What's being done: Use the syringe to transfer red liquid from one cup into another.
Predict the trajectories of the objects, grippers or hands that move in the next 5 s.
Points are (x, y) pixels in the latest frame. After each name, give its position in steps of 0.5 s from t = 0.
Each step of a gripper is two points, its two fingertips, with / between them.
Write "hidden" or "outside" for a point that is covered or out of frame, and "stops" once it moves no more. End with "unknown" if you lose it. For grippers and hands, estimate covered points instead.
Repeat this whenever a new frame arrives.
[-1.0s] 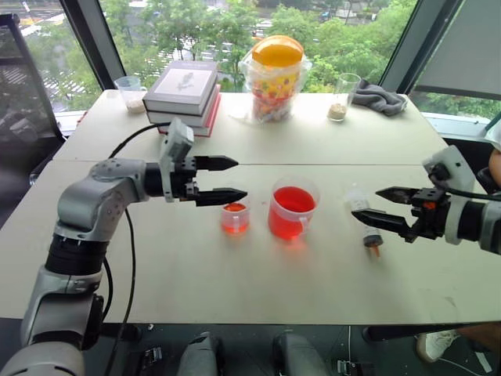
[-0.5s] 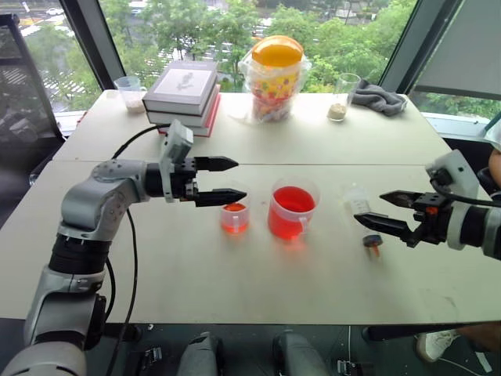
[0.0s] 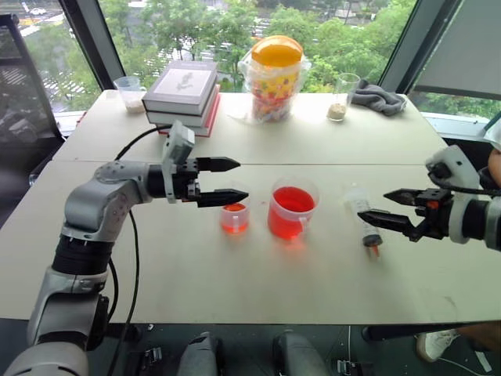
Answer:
clear plastic syringe: (365, 219) (365, 219) (365, 219) (371, 223) (347, 102) (321, 128) (305, 169) (304, 172) (308, 168) (300, 166) (299, 165)
left gripper: (241, 164)/(249, 194) (246, 163)/(256, 193) (240, 172)/(252, 202) (238, 168)/(250, 198) (233, 139)/(243, 168) (253, 130)/(261, 159) (290, 111)/(297, 141) (303, 110)/(315, 140) (323, 126)/(326, 130) (317, 120)/(319, 123) (314, 118)/(316, 123)
right gripper: (357, 214)/(383, 195) (352, 205)/(358, 199) (343, 210)/(349, 206) (348, 212)/(358, 201) (329, 92)/(349, 81) (305, 119)/(330, 112) (290, 161)/(315, 152) (287, 164)/(312, 155) (291, 161)/(316, 152) (284, 160)/(308, 150) (282, 165)/(306, 155)

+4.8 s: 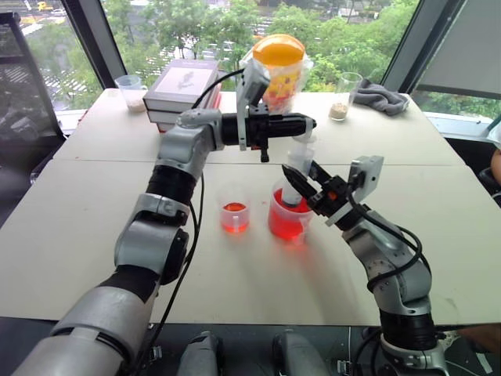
clear plastic syringe: (298, 167) (300, 163) (304, 147) (281, 106) (264, 130) (246, 154) (241, 163) (236, 166) (235, 166) (238, 155) (268, 113)
left gripper: (315, 121)/(316, 125) (313, 114)/(316, 121) (276, 116)/(282, 139) (210, 94)/(222, 114) (220, 95)/(231, 115) (231, 95)/(241, 116) (239, 103)/(245, 119) (242, 117)/(244, 121) (239, 119)/(242, 123) (234, 119)/(242, 141) (223, 127)/(233, 153)
right gripper: (282, 164)/(305, 155) (282, 165)/(306, 156) (285, 146)/(311, 136) (259, 111)/(287, 97) (244, 133)/(268, 120) (229, 155)/(249, 143) (224, 162)/(244, 150) (220, 164)/(240, 152) (218, 159)/(238, 146) (222, 148)/(243, 136) (255, 102)/(276, 95)

